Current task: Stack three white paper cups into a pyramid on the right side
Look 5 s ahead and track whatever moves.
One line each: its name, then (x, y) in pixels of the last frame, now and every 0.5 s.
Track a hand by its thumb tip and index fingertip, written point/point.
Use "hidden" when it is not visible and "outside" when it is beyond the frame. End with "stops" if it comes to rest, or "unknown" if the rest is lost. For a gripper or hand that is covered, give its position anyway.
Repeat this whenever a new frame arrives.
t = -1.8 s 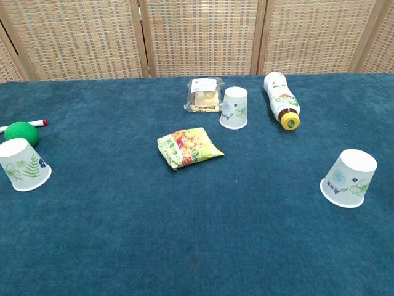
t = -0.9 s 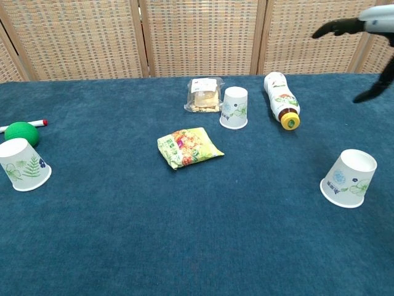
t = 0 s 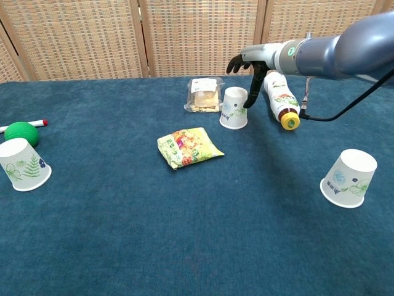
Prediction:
white paper cup with blue flower print: (234, 109) (234, 109) (218, 104) (225, 116) (274, 153) (299, 173) (311, 179) (307, 181) stops
left robot hand: outside outside outside outside outside outside outside outside outside (2, 162)/(44, 105) (7, 175)/(28, 146)
right robot hand: (245, 107)/(227, 73) (234, 110)/(227, 90) (217, 104)/(210, 84) (224, 115)/(213, 96) (275, 157)/(256, 137) (302, 178)/(281, 157) (324, 196)/(281, 164) (350, 171)/(283, 112) (391, 18)/(369, 0) outside outside

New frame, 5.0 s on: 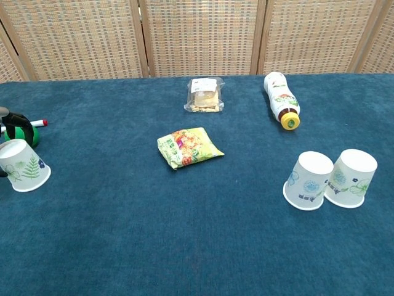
white paper cup with green fern print: (23, 166) (73, 150) (134, 147) (200, 177) (217, 188) (218, 189) (218, 189) (218, 189) (218, 189) (218, 190) (216, 170)
left robot hand: (7, 175)/(28, 146) (58, 159)/(78, 130) (121, 155)/(140, 126) (187, 183)/(210, 156) (164, 141)/(207, 77) (22, 26)/(40, 0) outside outside outside outside outside
right robot hand: outside outside outside outside outside outside outside (265, 170)/(201, 115) (239, 197)/(190, 155) (228, 201)/(200, 171) (220, 179)/(201, 152)

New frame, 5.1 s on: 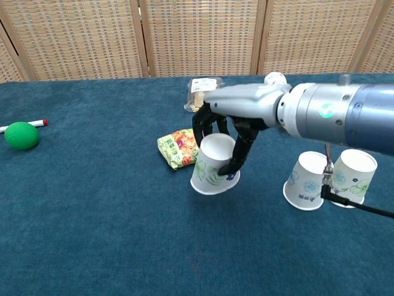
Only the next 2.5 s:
white paper cup with green fern print: (215, 165) (284, 79) (353, 119) (352, 130) (351, 141) (350, 145)
right robot hand: (219, 173)/(201, 147) (288, 86)/(272, 57) (361, 126)/(340, 101) (359, 137)/(339, 113) (363, 147)/(325, 107) (383, 114)/(338, 61)

